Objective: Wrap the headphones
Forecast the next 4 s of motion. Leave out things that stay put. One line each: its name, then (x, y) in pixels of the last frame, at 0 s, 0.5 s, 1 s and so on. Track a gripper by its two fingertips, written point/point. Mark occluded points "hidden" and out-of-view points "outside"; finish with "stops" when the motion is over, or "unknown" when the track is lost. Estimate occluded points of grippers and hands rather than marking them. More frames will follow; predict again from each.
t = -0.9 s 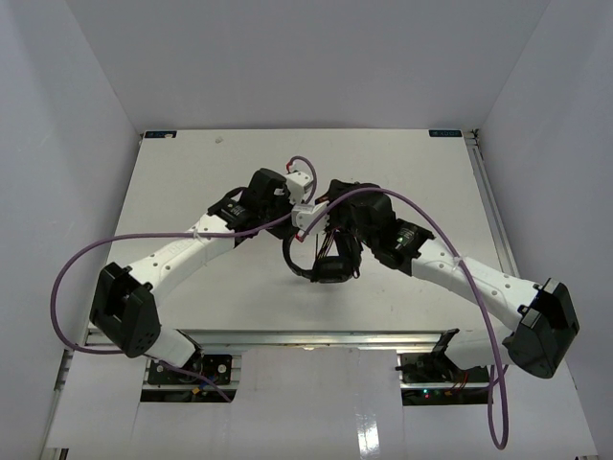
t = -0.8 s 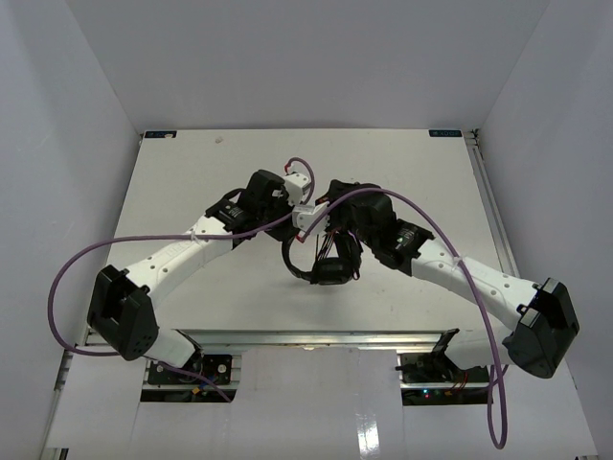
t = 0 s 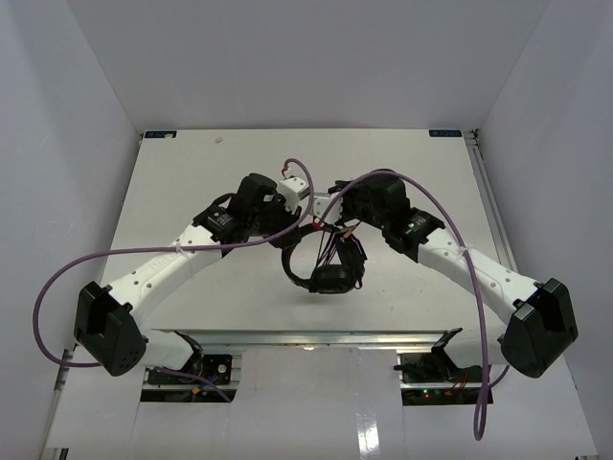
black wired headphones: (326, 260) (327, 261) (325, 246) (322, 227) (315, 213) (310, 207) (311, 199) stops
robot's left gripper: (300, 239)/(301, 240) (305, 235)/(306, 237) (298, 220)/(299, 222) (289, 208)/(290, 208) (284, 199)/(286, 200) (280, 204)/(281, 204) (266, 192)/(291, 194) (251, 185)/(279, 193) (243, 224)/(268, 236)
robot's right gripper: (335, 190)/(336, 182) (347, 199)/(349, 192) (356, 217)/(364, 194) (366, 223)/(379, 196) (370, 232)/(384, 205) (373, 247)/(389, 220) (380, 245)/(397, 220) (398, 232)/(426, 219) (414, 230)/(446, 224)

